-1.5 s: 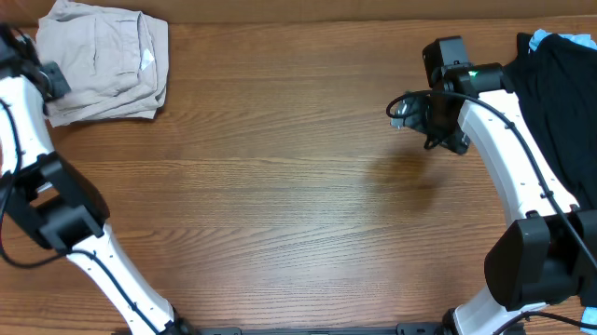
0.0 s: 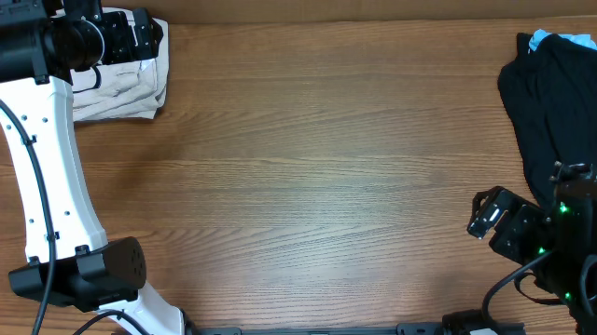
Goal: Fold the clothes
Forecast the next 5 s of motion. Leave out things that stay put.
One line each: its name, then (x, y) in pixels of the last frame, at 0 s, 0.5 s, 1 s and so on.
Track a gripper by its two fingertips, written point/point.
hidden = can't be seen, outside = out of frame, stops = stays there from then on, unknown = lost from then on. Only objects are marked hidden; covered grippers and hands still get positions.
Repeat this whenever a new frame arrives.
robot's left gripper: (110, 39)/(161, 31) (110, 39)/(161, 31) (111, 39)/(161, 31) (111, 39)/(161, 31) (111, 39)/(161, 31) (111, 39)/(161, 31) (111, 39)/(161, 31) (115, 39)/(167, 32) (129, 87)/(182, 83) (149, 135)/(208, 147) (154, 182)/(210, 190)
robot's right gripper: (478, 199)/(536, 226) (508, 190)/(563, 220) (456, 178)/(507, 182) (435, 183)/(483, 176) (426, 189)/(471, 185) stops

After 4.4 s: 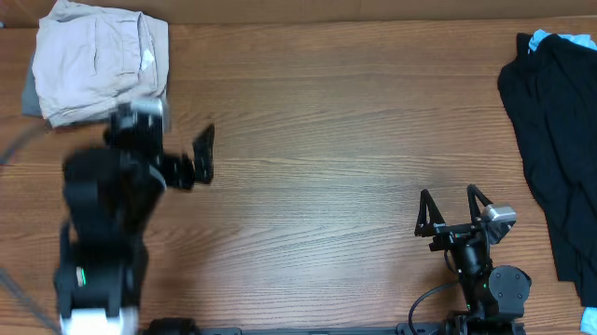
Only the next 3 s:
robot's left gripper: (151, 119)/(209, 129) (151, 178)/(209, 186) (152, 183)/(208, 189) (159, 195)/(210, 197) stops

